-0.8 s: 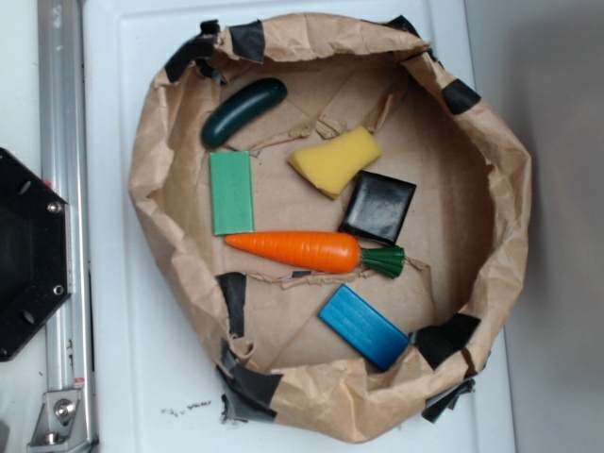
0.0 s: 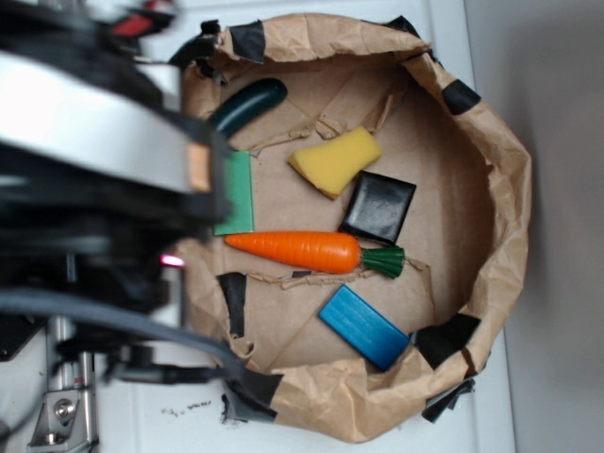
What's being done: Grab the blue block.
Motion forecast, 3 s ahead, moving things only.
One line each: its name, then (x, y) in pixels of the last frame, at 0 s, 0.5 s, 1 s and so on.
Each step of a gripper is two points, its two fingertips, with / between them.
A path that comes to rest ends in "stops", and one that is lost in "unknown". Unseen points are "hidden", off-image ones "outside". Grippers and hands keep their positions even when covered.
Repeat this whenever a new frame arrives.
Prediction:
yellow sponge: (335, 161) hidden (335, 161) (335, 161) (329, 156) (328, 144) (330, 135)
orange toy carrot: (314, 253) (314, 253) hidden (314, 253) (326, 239) hidden hidden
robot's right gripper: (151, 154)/(150, 301) (322, 172)/(289, 280) (373, 201)/(329, 291) (387, 301)/(326, 370) (412, 330)/(352, 389) (412, 318)/(369, 365) (366, 182)/(349, 257)

